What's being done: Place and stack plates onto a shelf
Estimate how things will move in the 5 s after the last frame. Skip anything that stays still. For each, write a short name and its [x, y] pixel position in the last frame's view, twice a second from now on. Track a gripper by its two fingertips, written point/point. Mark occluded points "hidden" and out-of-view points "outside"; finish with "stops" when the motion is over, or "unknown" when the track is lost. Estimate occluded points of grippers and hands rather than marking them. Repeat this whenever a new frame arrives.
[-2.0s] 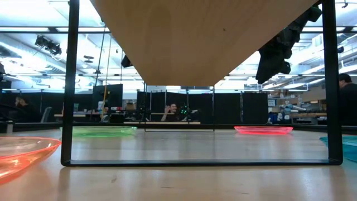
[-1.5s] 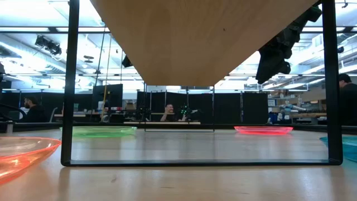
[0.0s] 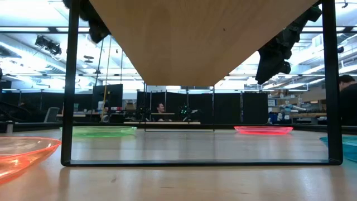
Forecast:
pink translucent plate: [263, 130] [263, 130] [263, 130] [263, 130] [263, 130] [263, 130] [262, 129] [255, 125] [255, 127] [254, 113] [250, 83]
robot's left gripper: [125, 35]/[125, 30] [113, 39]/[110, 32] [114, 37]/[111, 29] stops
robot's right gripper: [253, 75]/[256, 78] [252, 78]/[255, 81] [259, 85]/[262, 87] [261, 102]/[265, 103] [261, 118]/[264, 119] [260, 124]/[263, 125] [261, 125]/[263, 126] [262, 126]/[262, 126] [263, 122]/[263, 122] [262, 100]/[262, 100] [259, 75]/[260, 75]

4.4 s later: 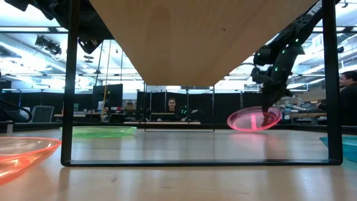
pink translucent plate: [254, 119] [251, 89] [247, 59] [247, 51] hidden hidden hidden hidden hidden hidden hidden
robot's right gripper: [262, 105]/[262, 105] [260, 80]/[260, 80] [255, 58]/[255, 58] [247, 43]/[247, 43] outside outside [219, 1]/[219, 1] [211, 17]/[211, 17] [210, 21]/[210, 22] [210, 27]/[210, 28] [209, 27]/[210, 29]

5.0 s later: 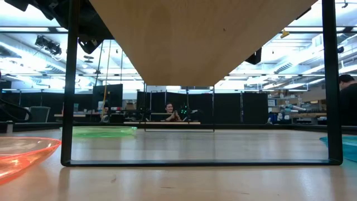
robot's left gripper: [114, 37]/[111, 29] [114, 37]/[111, 29] [114, 37]/[111, 29] [114, 37]/[111, 29] [114, 37]/[111, 29] [114, 37]/[111, 30] [118, 39]/[115, 33] [118, 68]/[118, 64] [87, 90]/[88, 87] [74, 65]/[72, 58] [4, 73]/outside
robot's right gripper: [209, 27]/[210, 29] [209, 26]/[210, 29] [209, 25]/[210, 30] [209, 21]/[210, 33] [212, 13]/[212, 27] outside/[215, 11] [252, 3]/[250, 16] [283, 12]/[280, 25] [287, 9]/[284, 23] outside/[281, 5] outside/[278, 5]

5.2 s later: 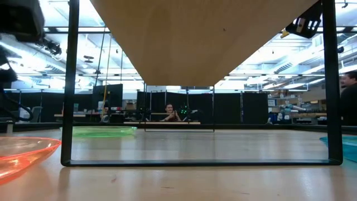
orange translucent plate: [20, 156] [20, 156] [20, 156] [20, 156] [10, 152] [2, 98] hidden hidden hidden hidden hidden
robot's left gripper: outside outside outside outside outside outside outside outside [131, 37]/[132, 37] [144, 37]/[144, 37] [155, 56]/[155, 56]

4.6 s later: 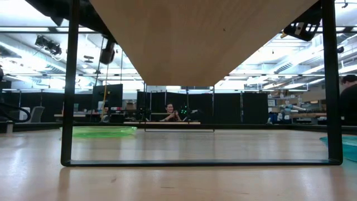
robot's left gripper: [148, 39]/[148, 39] [155, 60]/[156, 59] [156, 60]/[157, 58] [155, 62]/[158, 57] [154, 66]/[159, 54] [160, 49]/[164, 36] [160, 46]/[163, 33] [158, 37]/[160, 23] [156, 29]/[156, 13] stops
robot's right gripper: outside/[280, 15] outside/[280, 15] outside/[280, 15] outside/[280, 15] outside/[280, 15] outside/[280, 15] outside/[283, 14] [339, 44]/[331, 54] outside/[345, 77] outside outside

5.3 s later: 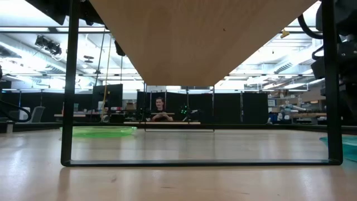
teal translucent plate: [346, 147] [346, 147] [346, 147] [346, 146] [346, 146] [347, 113] [340, 94] hidden hidden hidden hidden
robot's right gripper: outside outside outside outside outside outside [334, 64]/[334, 64] outside outside outside [217, 11]/[217, 11]

